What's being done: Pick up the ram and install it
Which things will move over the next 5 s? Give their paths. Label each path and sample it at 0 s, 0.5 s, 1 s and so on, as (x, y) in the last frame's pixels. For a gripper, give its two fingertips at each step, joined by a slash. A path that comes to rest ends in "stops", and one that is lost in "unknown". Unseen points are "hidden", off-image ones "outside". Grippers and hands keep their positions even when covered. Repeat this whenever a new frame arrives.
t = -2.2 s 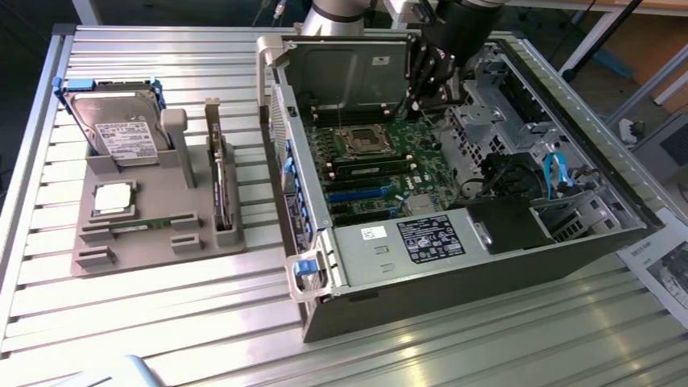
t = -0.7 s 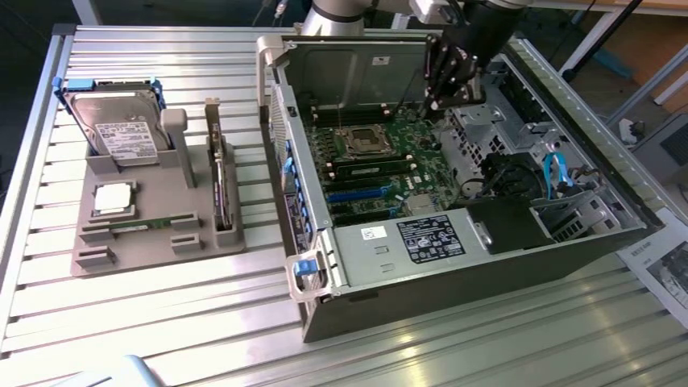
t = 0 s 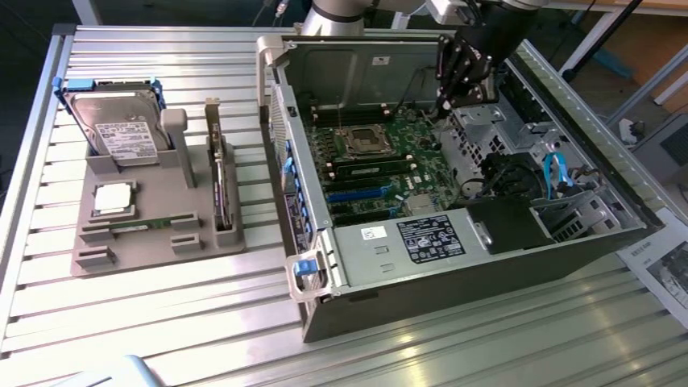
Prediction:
black robot gripper: (433, 117)/(439, 118) (435, 117)/(440, 118) (435, 118)/(440, 119) (433, 120)/(439, 121) (431, 124)/(437, 125) (430, 127)/(435, 128) (428, 130)/(433, 131) (426, 133)/(431, 134) (424, 136)/(430, 137) (422, 139)/(428, 140) (421, 142)/(426, 143)

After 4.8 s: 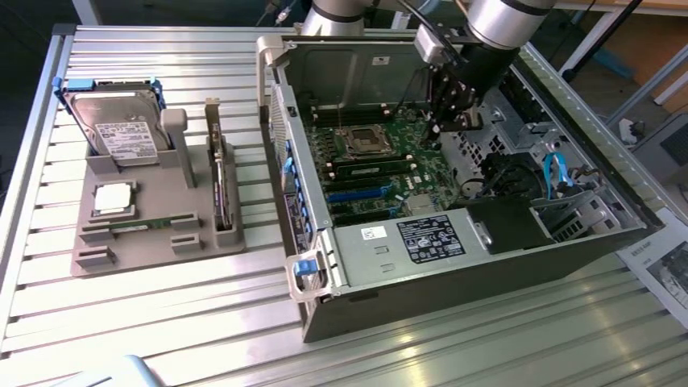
black robot gripper: (421, 141)/(427, 142) (421, 144)/(426, 145) (419, 147)/(425, 148) (418, 150)/(423, 151) (417, 152)/(422, 153) (414, 155)/(420, 156) (413, 157)/(418, 158) (411, 157)/(417, 158) stops

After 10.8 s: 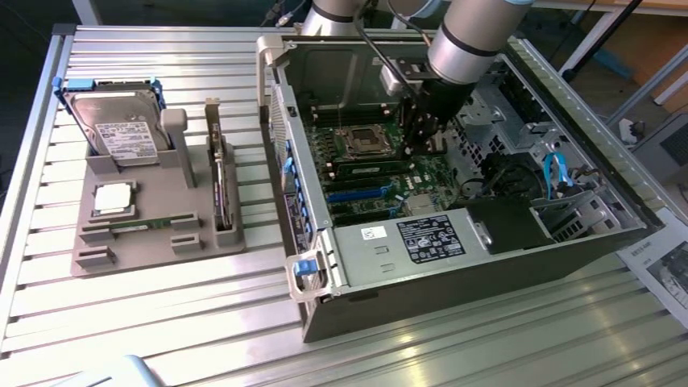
black robot gripper: (396, 160)/(401, 161) (389, 160)/(395, 161) (379, 161)/(385, 162) (372, 161)/(378, 162) stops

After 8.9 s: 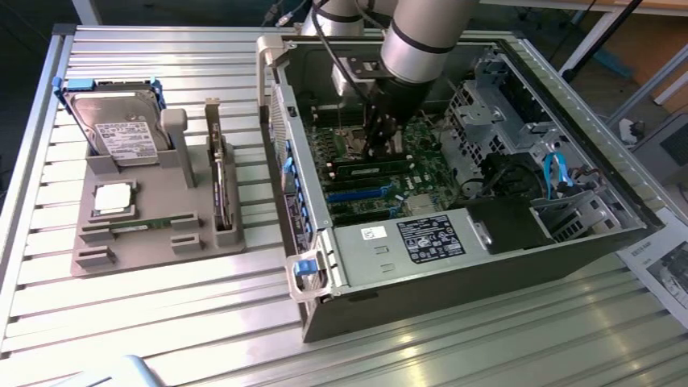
black robot gripper: (361, 160)/(367, 161) (352, 161)/(357, 162) (342, 161)/(347, 162) (337, 162)/(342, 163) (337, 163)/(342, 164) stops

